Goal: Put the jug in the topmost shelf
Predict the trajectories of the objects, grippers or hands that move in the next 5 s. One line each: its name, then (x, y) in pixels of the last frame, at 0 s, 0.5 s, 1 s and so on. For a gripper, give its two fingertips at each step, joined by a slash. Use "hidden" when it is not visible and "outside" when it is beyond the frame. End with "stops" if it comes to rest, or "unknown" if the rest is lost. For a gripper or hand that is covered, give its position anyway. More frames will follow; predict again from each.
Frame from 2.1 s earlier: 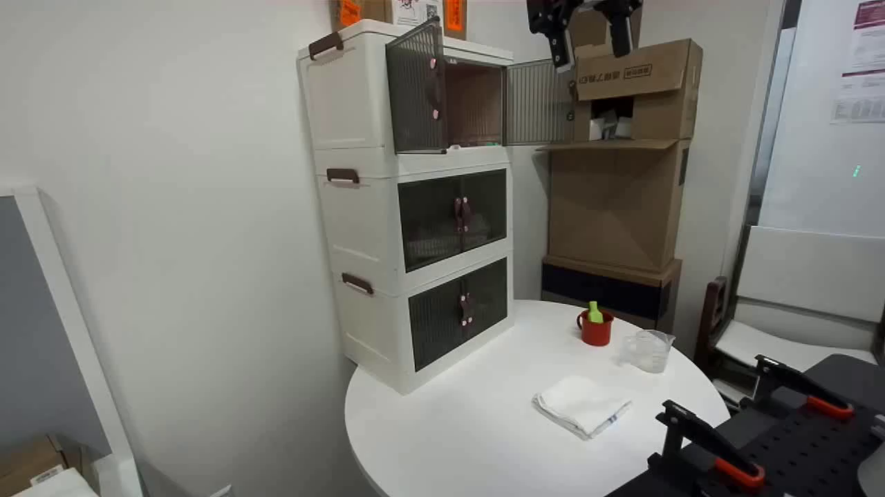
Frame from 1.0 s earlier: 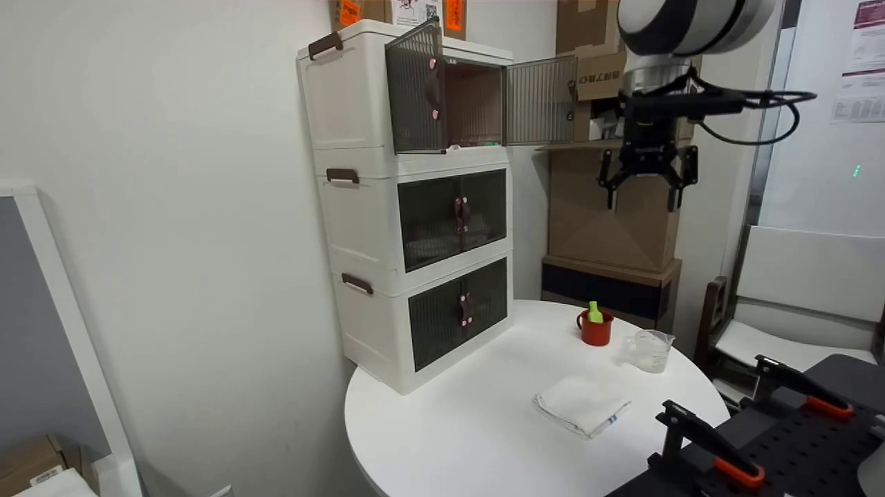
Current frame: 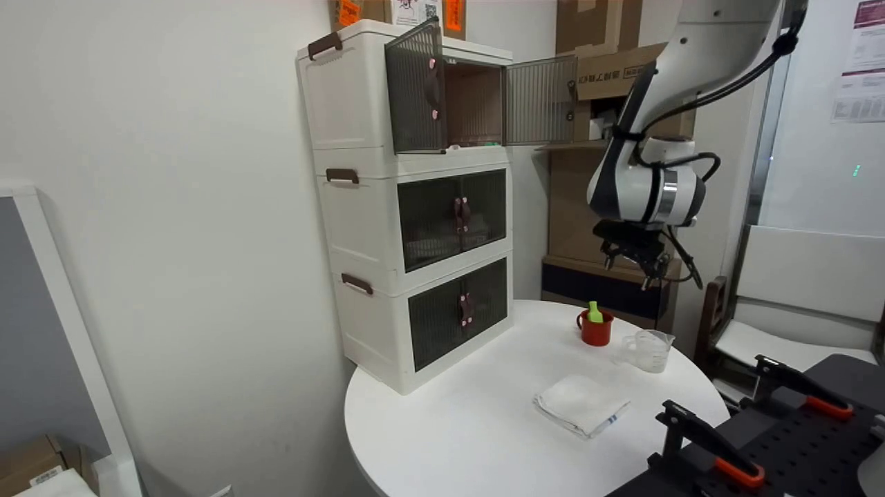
clear plastic jug: (650, 351) (650, 351) (650, 351) (650, 351) (650, 351) (650, 351) (650, 351) (650, 351) (640, 356) (616, 354) (597, 318)
gripper: (642, 287)/(609, 270) (651, 325)/(627, 304) (651, 345)/(638, 324) (633, 353)/(632, 336) (622, 342)/(622, 327) (629, 343)/(626, 330) (638, 342)/(633, 329) (636, 348)/(630, 337) (628, 349)/(625, 345) (602, 357)/(596, 354) (587, 316)/(577, 315)

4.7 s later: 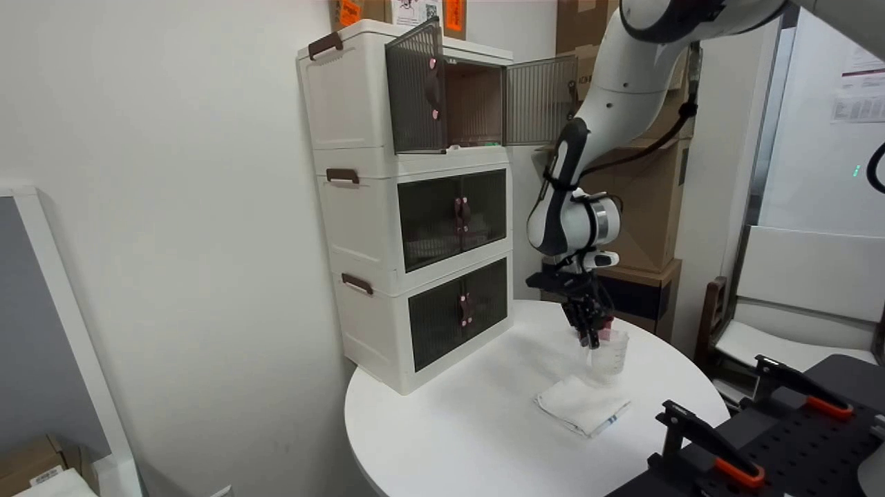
clear plastic jug: (606, 352) (593, 300) (590, 215) (561, 151) (524, 105) (491, 116) (460, 127) (454, 134) stops
gripper: (594, 347)/(586, 345) (588, 295)/(576, 296) (598, 206)/(584, 211) (578, 101)/(563, 105) (528, 101)/(517, 98) (483, 113)/(474, 107) (461, 126)/(453, 120) (454, 137)/(446, 131) (453, 138)/(445, 133) (459, 144)/(437, 129) (460, 128)/(429, 109)

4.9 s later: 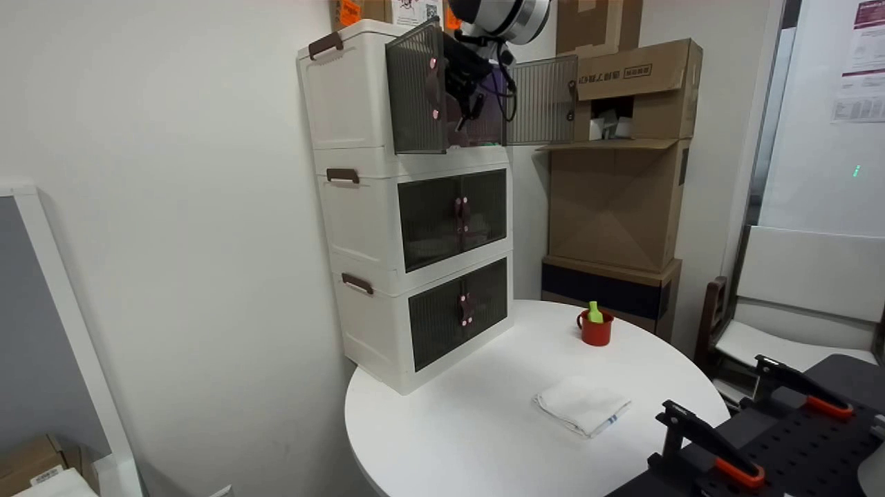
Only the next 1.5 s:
gripper: (456, 131)/(428, 110) (509, 124)/(469, 117) (614, 119)/(557, 130) (695, 143)/(635, 157)

